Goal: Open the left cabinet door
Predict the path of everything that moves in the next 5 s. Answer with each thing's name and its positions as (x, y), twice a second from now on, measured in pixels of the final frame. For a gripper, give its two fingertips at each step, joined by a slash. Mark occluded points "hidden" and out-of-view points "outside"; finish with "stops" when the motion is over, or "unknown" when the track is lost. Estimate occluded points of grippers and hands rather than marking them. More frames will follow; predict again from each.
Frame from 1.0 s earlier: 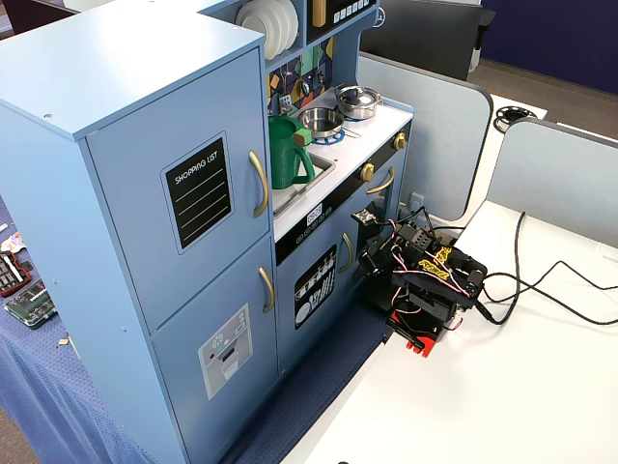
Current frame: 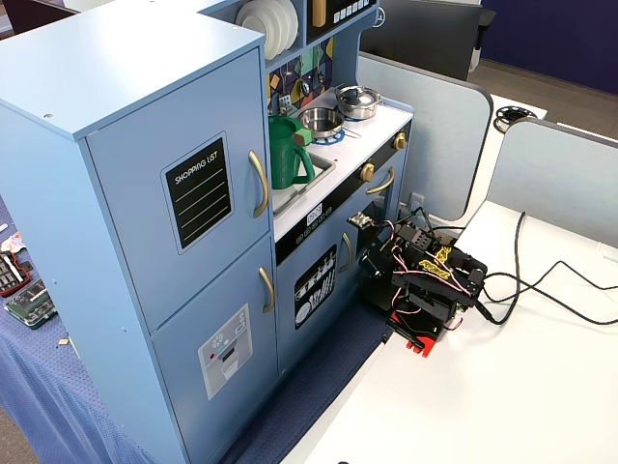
blue cabinet door with shopping list: (194, 188) (194, 188) (194, 188) (194, 188) (198, 190) (203, 194) (209, 197) (219, 206) (228, 218) stops
black robot gripper: (357, 283)/(353, 277) (306, 247)/(311, 233) (282, 214)/(282, 188) (266, 214)/(267, 188) (265, 209)/(266, 184) (275, 202)/(276, 178) (284, 195)/(285, 172) (301, 215)/(299, 193) (321, 245)/(316, 225) (333, 244)/(330, 232) (344, 246)/(343, 240)

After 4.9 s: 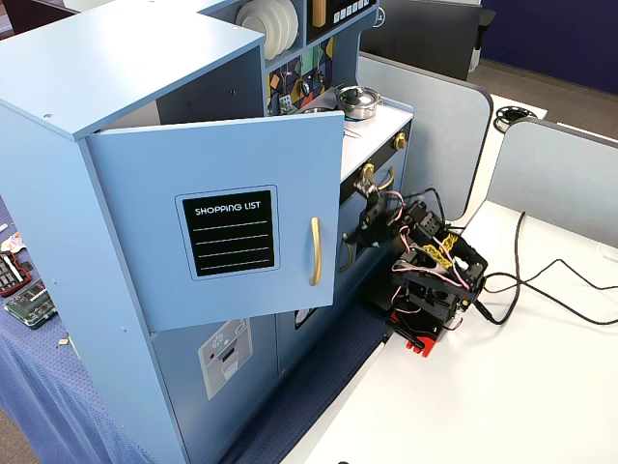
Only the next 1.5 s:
black robot gripper: (343, 244)/(342, 238) (349, 256)/(347, 251) (355, 268)/(353, 264) (359, 278)/(357, 275)

